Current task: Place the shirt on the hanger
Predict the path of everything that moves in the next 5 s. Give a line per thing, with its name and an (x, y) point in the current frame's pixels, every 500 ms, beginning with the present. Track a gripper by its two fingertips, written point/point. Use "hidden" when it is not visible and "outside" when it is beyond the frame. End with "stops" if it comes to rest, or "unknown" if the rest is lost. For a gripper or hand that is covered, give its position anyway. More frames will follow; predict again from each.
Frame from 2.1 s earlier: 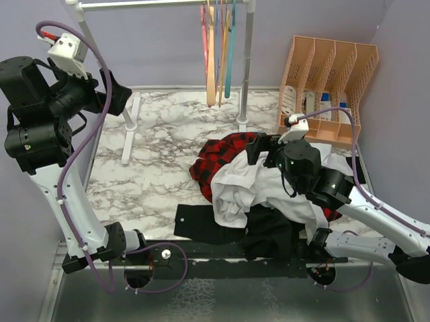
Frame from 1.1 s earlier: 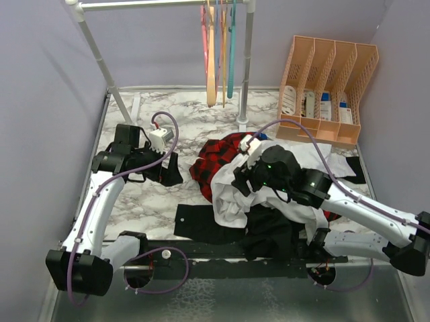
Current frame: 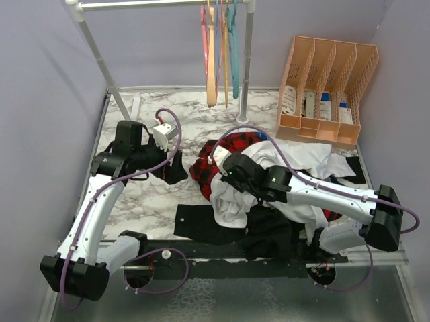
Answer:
white shirt: (272, 184) (271, 182) (270, 179) (271, 178) (272, 177) (272, 176) (267, 169) (257, 158) (246, 136) (239, 111) (223, 102)
robot's left gripper: (172, 164)/(189, 176) (190, 172)/(202, 184) (195, 164)/(210, 174) (207, 170)/(220, 181) (207, 186)/(216, 195) (217, 184)/(217, 184) (207, 174)/(208, 175) (186, 124)/(187, 124) (175, 81)/(175, 81) (158, 32)/(159, 32) outside
robot's right gripper: (234, 176)/(235, 175) (234, 154)/(235, 154) (226, 137)/(227, 137) (226, 137)/(227, 137) (229, 135)/(230, 135) (233, 136)/(234, 136) (243, 140)/(244, 140) (250, 120)/(251, 120) (252, 78)/(253, 77) (264, 26)/(266, 26) (271, 5)/(272, 5)

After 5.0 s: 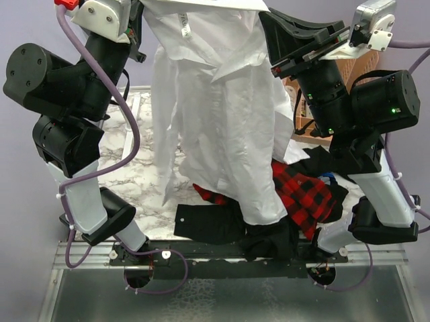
white shirt: (223, 102) (212, 164) (217, 183) stops
robot's left gripper: outside (182, 91)/(183, 91) (181, 158)/(181, 158) (201, 154)/(201, 154) (183, 136)/(183, 136) (169, 121)/(192, 135) (163, 94)/(181, 102) (180, 86)/(186, 81) (190, 64)/(195, 56) (199, 54)/(203, 48) (204, 47)/(208, 42)
robot's right gripper: (269, 6)/(271, 5) (260, 125)/(261, 125) (247, 174)/(248, 173) (237, 168)/(238, 168) (245, 144)/(246, 144) (249, 145)/(250, 145) (257, 150)/(258, 150) (263, 155)/(264, 155) (265, 157)/(265, 157) (263, 159)/(264, 159) (262, 160)/(263, 160)

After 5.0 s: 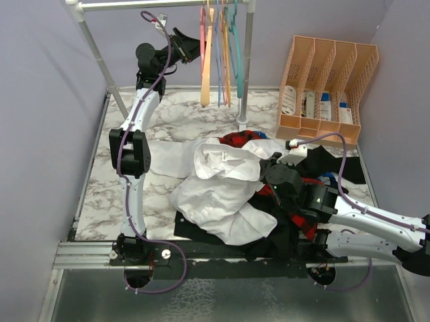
beige hanger: (208, 55) (210, 55) (209, 55) (207, 54) (201, 52) stops
robot's left gripper: (205, 46)/(208, 42) (206, 44)/(210, 42) (206, 43)/(210, 41) (207, 43)/(210, 42) (202, 39)/(206, 38) (198, 39)/(201, 38) (197, 49)/(206, 48) (190, 53)/(201, 53) (174, 56)/(193, 58) (170, 53)/(190, 57) (167, 50)/(188, 58)

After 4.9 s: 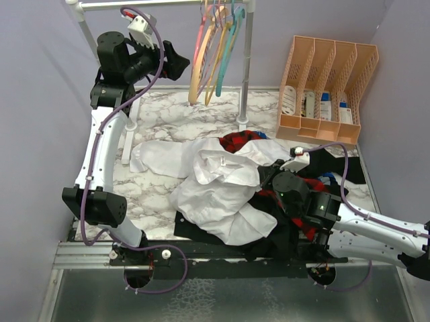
robot's left gripper: (166, 52)/(188, 60) (174, 35)/(194, 43) (193, 36)/(211, 45) (192, 30)/(205, 35) (194, 32)/(202, 35) (198, 34)/(209, 38) (190, 31)/(208, 38) (189, 30)/(206, 36) (173, 21)/(191, 25) (177, 23)/(192, 26) (182, 26)/(196, 31)

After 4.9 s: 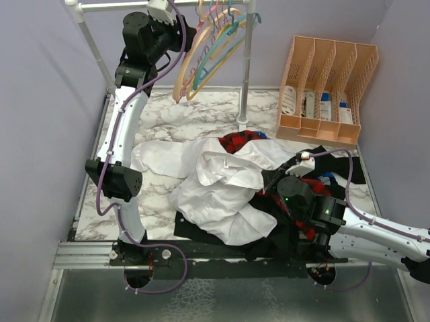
pink hanger with wavy bar: (193, 47) (196, 47) (201, 52) (200, 56) (194, 54) (188, 51) (180, 51) (162, 55) (155, 76) (153, 105) (149, 128)
beige hanger: (198, 51) (201, 52) (216, 53) (222, 55) (213, 52) (204, 50) (203, 53) (200, 52) (209, 54) (215, 53) (216, 52)
robot's left gripper: (180, 25)/(194, 29) (184, 26)/(198, 32) (195, 32)/(213, 42) (193, 35)/(205, 40) (192, 40)/(194, 41) (187, 26)/(190, 27) (182, 38)/(185, 40) (159, 44)/(163, 46) (157, 61)/(160, 62) (158, 90)/(160, 92) (145, 127)/(147, 130)

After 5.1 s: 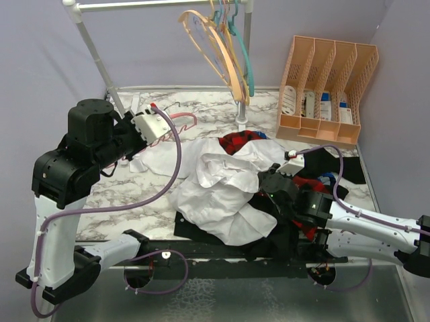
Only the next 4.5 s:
pink hanger with wavy bar: (148, 133) (152, 138) (162, 161) (168, 174) (169, 163) (163, 142) (165, 140) (163, 137) (172, 136) (187, 140)
robot's left gripper: (146, 129)/(148, 132) (151, 136)/(153, 139) (153, 157)/(154, 160) (166, 169)/(167, 173) (169, 149)/(170, 153) (151, 133)/(154, 135) (157, 127)/(160, 127) (158, 123)/(161, 123) (157, 121)/(160, 120) (180, 127)/(183, 127)
robot's right gripper: (260, 173)/(261, 173) (261, 172)/(261, 172) (258, 169)/(259, 169) (260, 169)/(261, 169) (267, 174)/(268, 174) (268, 175)/(269, 176) (267, 175)/(268, 176) (267, 176)/(267, 176) (250, 169)/(250, 170) (232, 160)/(232, 160)

